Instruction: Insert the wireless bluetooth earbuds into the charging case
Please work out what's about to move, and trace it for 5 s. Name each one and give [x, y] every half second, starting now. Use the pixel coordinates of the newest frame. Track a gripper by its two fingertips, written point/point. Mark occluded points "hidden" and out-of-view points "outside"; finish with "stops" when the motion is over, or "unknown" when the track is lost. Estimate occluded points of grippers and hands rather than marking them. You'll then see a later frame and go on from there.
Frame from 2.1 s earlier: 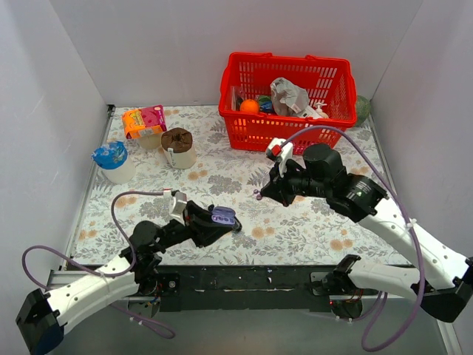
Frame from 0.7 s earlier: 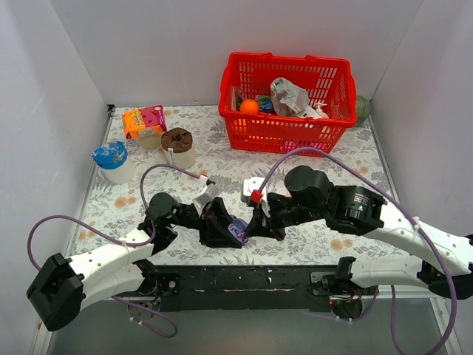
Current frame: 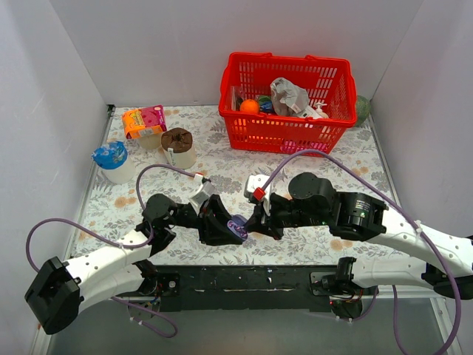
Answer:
purple charging case: [238, 226] [238, 223] [239, 221] [239, 220] [239, 218] [239, 217] stops
robot's left gripper: [245, 233]/[242, 241] [245, 228]/[243, 236] [245, 227]/[243, 235] [245, 225]/[244, 233] [245, 223]/[244, 231] [245, 221]/[244, 229] [245, 222]/[244, 230] [244, 222]/[244, 230] [244, 222]/[243, 230] [244, 222]/[243, 230] [244, 218]/[243, 227]
robot's right gripper: [243, 227]/[243, 227] [245, 225]/[245, 225] [246, 223]/[246, 223] [248, 221]/[248, 221] [248, 221]/[248, 221] [248, 220]/[248, 220] [245, 223]/[245, 223] [246, 222]/[246, 222] [246, 222]/[246, 222] [249, 225]/[249, 225] [254, 233]/[254, 233]

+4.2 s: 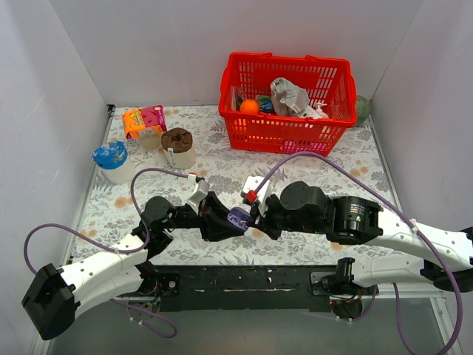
purple earbud: [246, 224] [250, 228] [253, 232] [251, 234] [249, 236] [248, 234] [246, 231] [245, 230] stops
robot's left gripper: [244, 222]/[243, 230] [244, 221]/[243, 230] [244, 219]/[243, 227] [244, 234]/[241, 243] [245, 233]/[242, 242] [246, 229]/[243, 238] stops
robot's right gripper: [246, 223]/[246, 223] [253, 230]/[253, 230] [255, 230]/[255, 230] [254, 232]/[254, 232] [252, 235]/[252, 235] [249, 230]/[249, 230] [248, 228]/[248, 228] stops

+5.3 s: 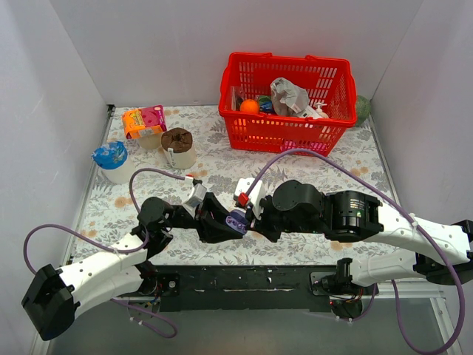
purple charging case: [237, 220] [237, 219] [236, 218] [236, 217] [234, 214] [233, 212] [238, 222] [240, 226] [241, 227] stops
purple earbud: [243, 227] [243, 226] [242, 224] [242, 223] [243, 222] [249, 225] [254, 234] [254, 235] [251, 235] [249, 235] [247, 236]
robot's left gripper: [244, 224]/[242, 234] [243, 222]/[241, 232] [242, 221]/[241, 231] [242, 218]/[241, 228] [240, 216]/[240, 226] [240, 213]/[240, 223] [245, 225]/[243, 235] [245, 230]/[242, 240] [246, 230]/[243, 239] stops
robot's right gripper: [245, 227]/[245, 227] [245, 225]/[245, 225] [244, 224]/[244, 224] [244, 222]/[244, 222] [244, 222]/[244, 222] [250, 222]/[250, 222] [257, 233]/[257, 233] [255, 233]/[255, 233] [253, 233]/[253, 233] stops

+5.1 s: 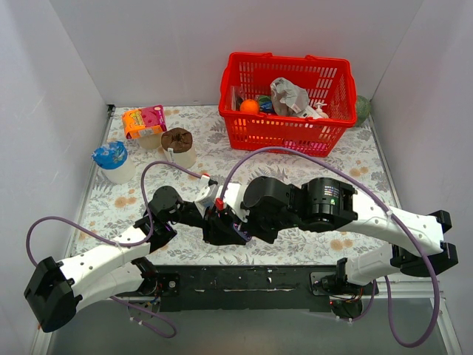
purple charging case: [243, 229] [243, 227] [242, 223] [241, 216] [242, 215] [241, 219] [242, 203] hidden hidden [239, 183] [239, 183]
purple earbud: [246, 236] hidden [245, 229] [245, 222] [246, 222] hidden hidden hidden hidden hidden hidden
robot's left gripper: [249, 232]/[246, 241] [249, 230]/[246, 239] [248, 226]/[246, 235] [245, 216]/[244, 225] [249, 220]/[248, 230] [248, 219]/[248, 229] [246, 206]/[249, 213] [245, 195]/[251, 194] [246, 183]/[252, 181] [232, 190]/[248, 186] [202, 175]/[224, 166]
robot's right gripper: [249, 233]/[249, 233] [247, 230]/[247, 230] [248, 222]/[252, 211] [264, 190]/[264, 190] [245, 198]/[245, 198] [239, 207]/[239, 207] [267, 197]/[267, 197] [272, 212]/[272, 212] [274, 211]/[274, 211] [275, 210]/[276, 210] [270, 211]/[275, 209]

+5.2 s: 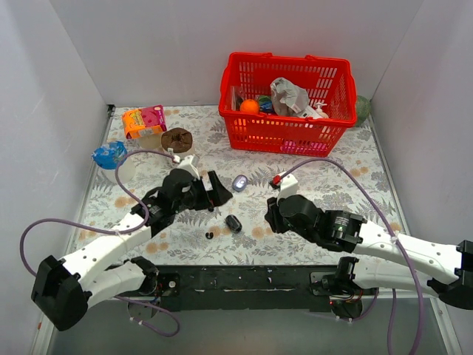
black charging case: [234, 223] [234, 223] hidden hidden hidden hidden [231, 206] stops
robot's left gripper: [209, 199]/[231, 195] [216, 215]/[241, 223] [222, 215]/[242, 231] [223, 219]/[240, 236] [226, 218]/[241, 234] [226, 218]/[239, 231] [226, 198]/[238, 216] stops
robot's right gripper: [265, 216]/[271, 213] [270, 219]/[275, 216] [278, 224]/[283, 221] [279, 225]/[284, 222] [279, 225]/[284, 222] [279, 221]/[286, 218] [246, 211]/[266, 197] [231, 210]/[250, 197] [232, 206]/[250, 196] [235, 200]/[252, 192] [236, 196]/[248, 189]

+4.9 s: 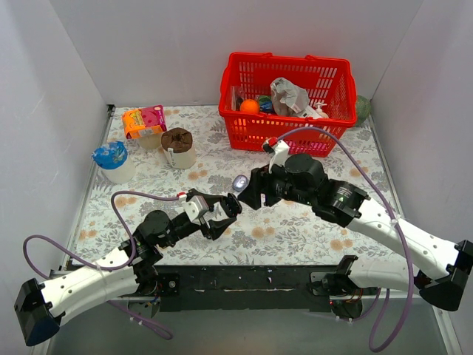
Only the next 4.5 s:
black charging case: [232, 205] [232, 205] [236, 200] [244, 189] [247, 194] [243, 207] [241, 211] stops
robot's left gripper: [224, 198]/[236, 217] [225, 198]/[237, 217] [225, 197]/[237, 216] [219, 189]/[239, 212] [237, 204]/[246, 231] [246, 206]/[250, 233] [247, 205]/[250, 225] [246, 208]/[248, 224] [244, 201]/[248, 225] [246, 206]/[248, 223]
robot's right gripper: [238, 196]/[252, 188] [232, 202]/[241, 197] [236, 199]/[236, 199] [245, 182]/[245, 182] [250, 190]/[250, 190] [246, 198]/[246, 198] [243, 204]/[243, 204] stops

